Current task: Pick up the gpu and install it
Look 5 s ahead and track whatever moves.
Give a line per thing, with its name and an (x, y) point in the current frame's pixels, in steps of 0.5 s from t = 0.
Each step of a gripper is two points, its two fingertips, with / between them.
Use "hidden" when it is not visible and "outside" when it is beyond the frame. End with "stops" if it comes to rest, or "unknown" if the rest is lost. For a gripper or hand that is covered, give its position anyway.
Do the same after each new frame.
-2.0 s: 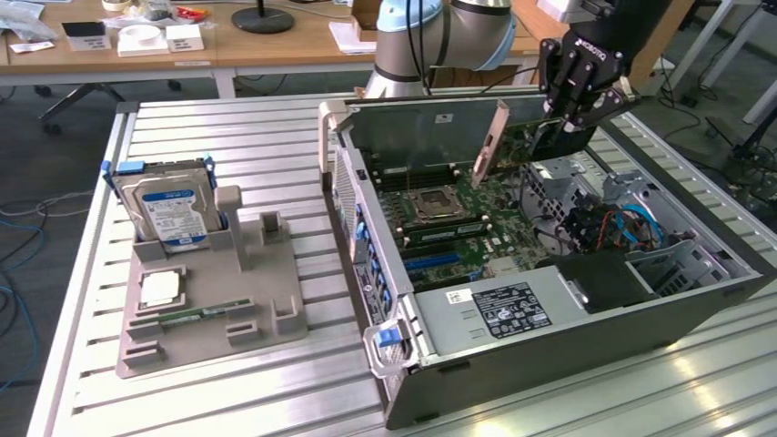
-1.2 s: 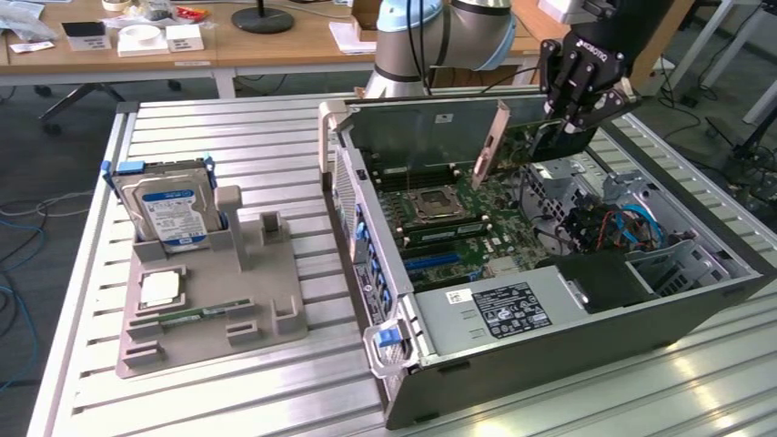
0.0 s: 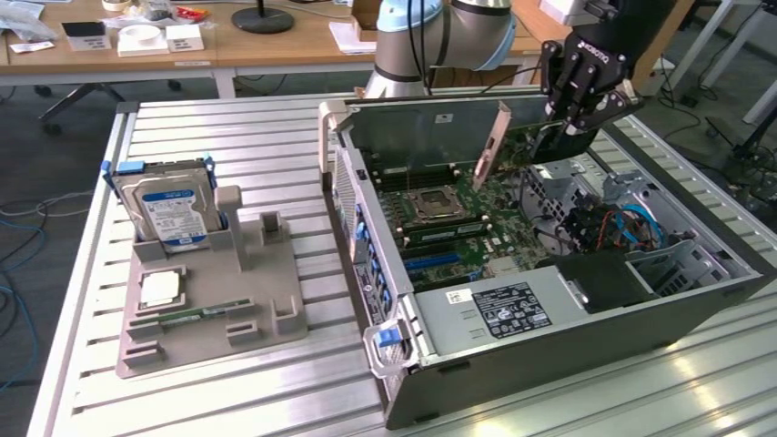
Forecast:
graphics card with metal bracket: (535, 144) (535, 145) (534, 145) (533, 145) (532, 146) (529, 147) (526, 148) (523, 149) (520, 150) (516, 152) (511, 155)
gripper: (549, 135)/(558, 143) (549, 135)/(558, 144) (548, 135)/(557, 144) (548, 135)/(557, 144) (546, 135)/(555, 144) (545, 135)/(554, 144) (544, 138)/(553, 146) (541, 138)/(550, 147) (534, 140)/(542, 149) (529, 142)/(537, 151) (523, 145)/(531, 154)

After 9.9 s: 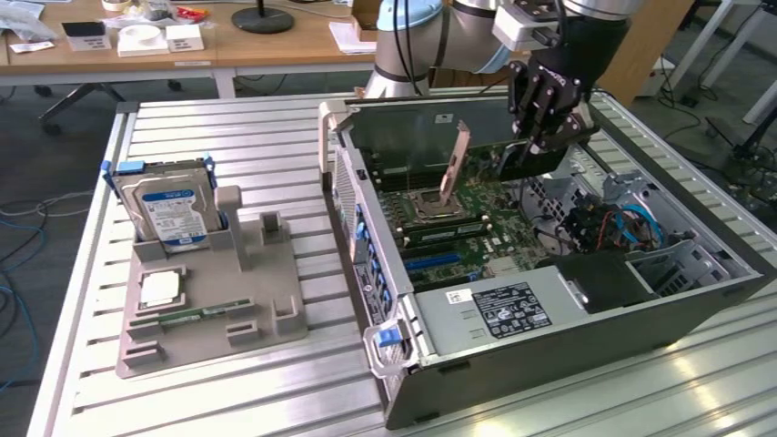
gripper: (517, 153)/(524, 162) (515, 156)/(523, 165) (515, 157)/(522, 166) (515, 157)/(522, 167) (514, 159)/(521, 168) (514, 159)/(521, 168) (514, 159)/(521, 168) (514, 159)/(521, 169) (513, 160)/(521, 170) (512, 163)/(519, 172) (509, 167)/(517, 177)

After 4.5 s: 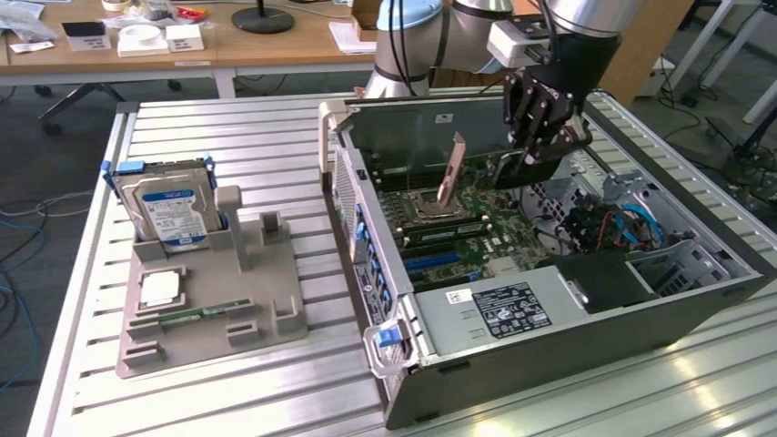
graphics card with metal bracket: (498, 174) (495, 177) (493, 180) (491, 184) (489, 186) stops
gripper: (512, 163)/(519, 172) (509, 167)/(517, 177) (507, 172)/(514, 181) (505, 175)/(512, 184) (504, 176)/(511, 186) (504, 176)/(511, 186) (504, 179)/(510, 189) stops

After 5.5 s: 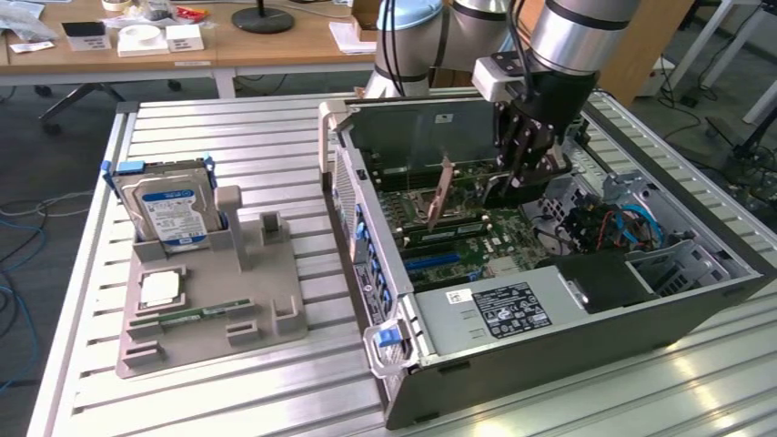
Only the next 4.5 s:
graphics card with metal bracket: (486, 192) (485, 192) (484, 193) (481, 194) (479, 195) (478, 197) (478, 199) stops
gripper: (502, 184)/(508, 193) (501, 184)/(508, 193) (499, 184)/(506, 193) (497, 184)/(503, 194) (494, 186)/(500, 195) (493, 187)/(499, 196) (493, 187)/(499, 197) (491, 192)/(497, 201) stops

